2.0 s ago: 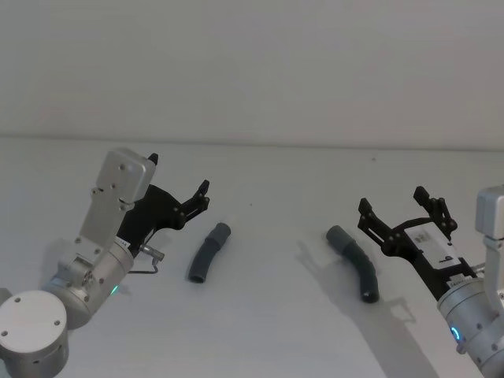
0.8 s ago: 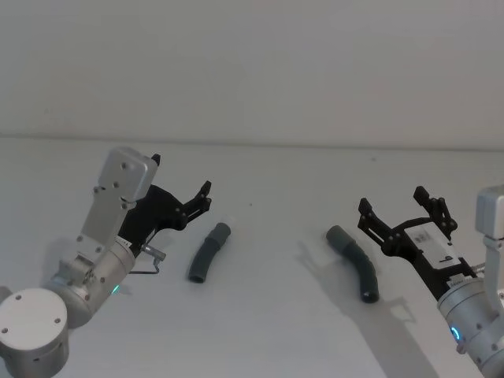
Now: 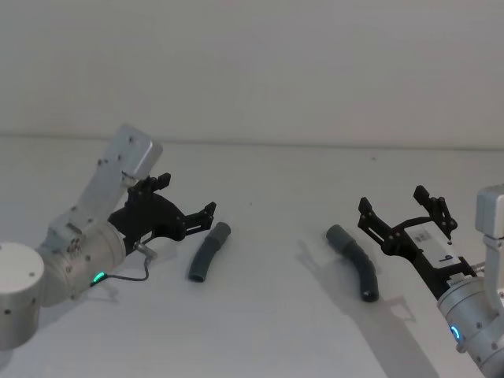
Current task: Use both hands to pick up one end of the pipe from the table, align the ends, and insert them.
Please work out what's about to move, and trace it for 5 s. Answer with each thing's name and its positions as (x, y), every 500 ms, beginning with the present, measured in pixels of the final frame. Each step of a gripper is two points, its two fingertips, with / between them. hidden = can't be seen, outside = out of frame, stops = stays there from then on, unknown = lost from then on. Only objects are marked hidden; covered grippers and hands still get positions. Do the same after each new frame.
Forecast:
robot's left gripper: (168, 174)/(212, 203) (173, 182)/(212, 215) (177, 196)/(215, 226) (182, 209)/(219, 236) (184, 214)/(221, 240) (186, 217)/(223, 242) (189, 221)/(224, 246) (198, 227)/(218, 241) (201, 230)/(214, 239) stops
robot's right gripper: (366, 206)/(418, 193) (366, 206)/(418, 193) (366, 206)/(418, 193) (366, 206)/(418, 193) (366, 206)/(418, 193) (366, 206)/(418, 193) (366, 206)/(418, 193) (366, 206)/(418, 193) (366, 206)/(418, 193) (359, 214)/(410, 199) (348, 223)/(396, 207)

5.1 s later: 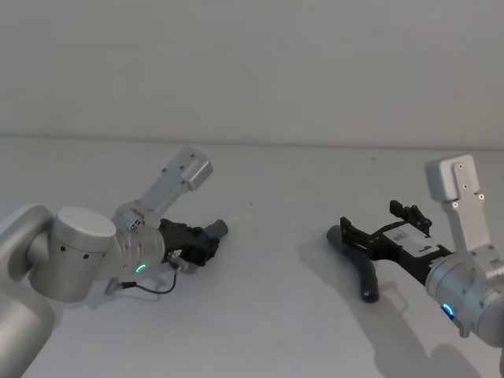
grey corrugated pipe with white connector: (205, 243) (205, 243) (205, 243) (205, 240) (205, 239) (205, 239) (205, 240) (205, 241) (205, 243) (211, 235) (224, 213)
grey corrugated pipe with socket end: (358, 261) (358, 261) (358, 261) (358, 258) (358, 258) (358, 258) (357, 259) (355, 262) (354, 265) (351, 258) (348, 237)
robot's left gripper: (201, 230)/(214, 239) (201, 230)/(214, 239) (201, 230)/(214, 239) (201, 230)/(214, 239) (201, 230)/(214, 239) (201, 230)/(214, 239) (201, 230)/(214, 239) (201, 230)/(214, 239) (201, 230)/(214, 239) (204, 229)/(217, 238) (222, 202)/(235, 213)
robot's right gripper: (347, 225)/(394, 208) (344, 239)/(388, 218) (340, 245)/(382, 224) (336, 255)/(376, 232) (332, 267)/(369, 243) (332, 274)/(369, 249) (335, 274)/(370, 252) (342, 269)/(364, 256) (349, 266)/(359, 260) (348, 265)/(359, 259) (342, 241)/(352, 233)

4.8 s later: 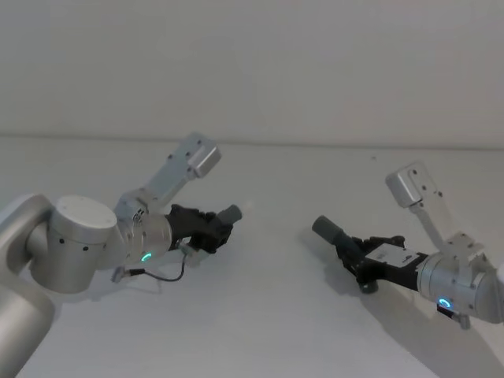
grey corrugated pipe with white connector: (217, 227) (233, 195) (240, 178) (241, 184) (242, 191) (243, 197) (247, 203) (251, 205) (254, 206) (257, 209) (260, 212)
grey corrugated pipe with socket end: (350, 251) (348, 218) (351, 202) (354, 213) (357, 225) (360, 235) (360, 232) (361, 226) (360, 222) (358, 222) (356, 221)
robot's left gripper: (215, 215)/(228, 225) (234, 182)/(246, 195) (242, 162)/(251, 179) (235, 162)/(242, 181) (241, 173)/(245, 193) (248, 184)/(251, 205) (252, 190)/(254, 211) (257, 194)/(258, 215) (258, 196)/(260, 217) (260, 198)/(262, 219) (264, 201)/(266, 222)
robot's right gripper: (344, 254)/(355, 247) (341, 220)/(351, 211) (346, 204)/(355, 192) (361, 214)/(367, 200) (360, 233)/(364, 217) (355, 241)/(358, 225) (355, 239)/(358, 223) (357, 235)/(360, 219) (355, 231)/(359, 216) (353, 228)/(357, 213) (351, 229)/(354, 214)

